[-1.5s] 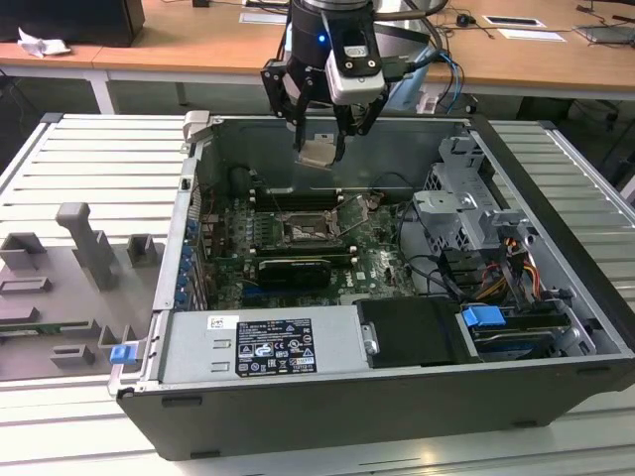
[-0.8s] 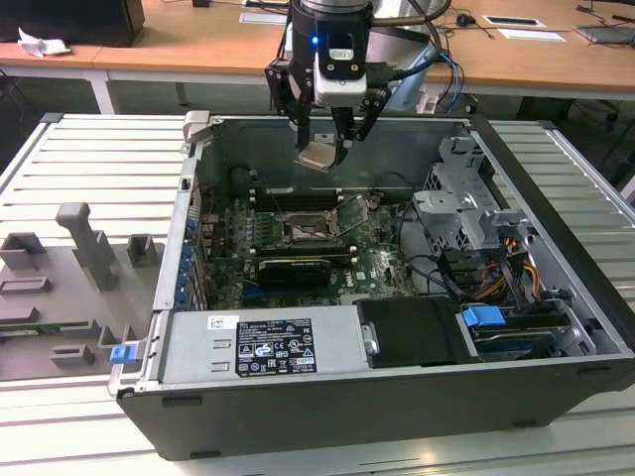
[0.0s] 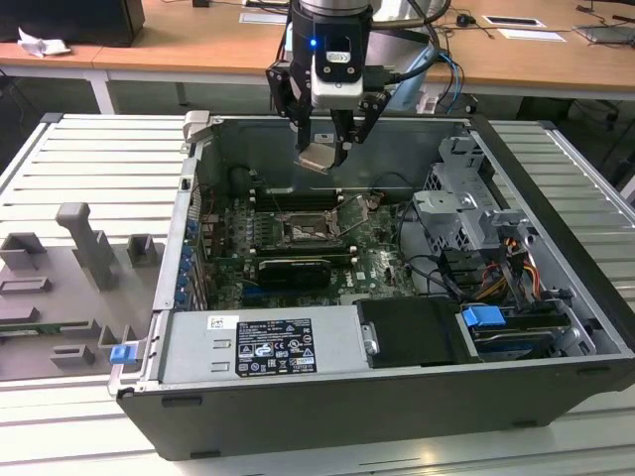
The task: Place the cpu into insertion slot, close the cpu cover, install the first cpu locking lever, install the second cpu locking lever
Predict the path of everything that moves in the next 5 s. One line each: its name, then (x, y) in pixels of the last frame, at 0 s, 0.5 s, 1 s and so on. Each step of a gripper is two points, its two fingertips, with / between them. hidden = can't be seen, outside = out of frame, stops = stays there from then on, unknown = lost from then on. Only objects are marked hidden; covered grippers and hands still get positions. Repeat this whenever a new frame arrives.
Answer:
gripper: (337, 167)/(306, 156) (337, 169)/(306, 158) (337, 171)/(306, 159) (337, 172)/(306, 160) (337, 174)/(306, 161) (336, 175)/(306, 163) (336, 176)/(307, 164) stops

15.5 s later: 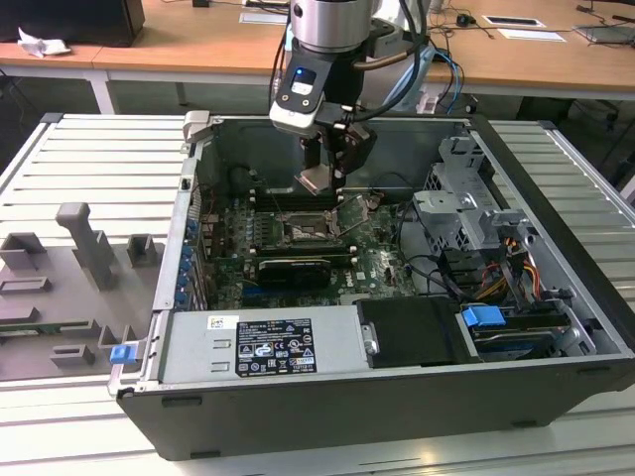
gripper: (335, 193)/(314, 175) (334, 193)/(314, 175) (334, 195)/(316, 175) (333, 196)/(317, 176) (333, 198)/(319, 177) (332, 199)/(320, 178) (331, 201)/(322, 179) (331, 202)/(322, 180) stops

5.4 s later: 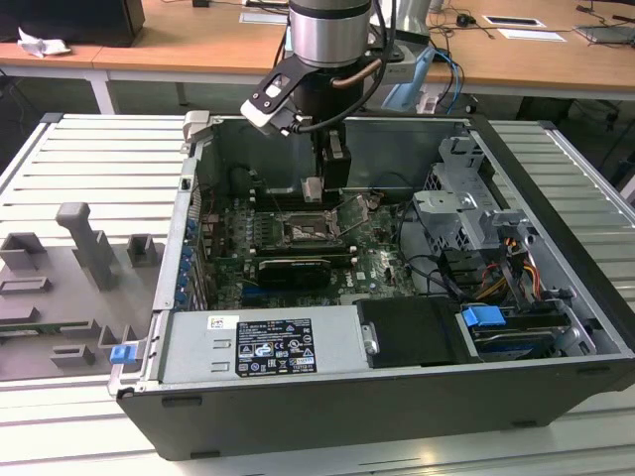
square silver CPU: (316, 189) (316, 190) (316, 191) (316, 192) (316, 195) (316, 198) stops
gripper: (330, 207)/(324, 185) (329, 207)/(325, 185) (329, 208)/(325, 186) (328, 209)/(326, 186) (327, 213)/(325, 191) (328, 217)/(325, 194) stops

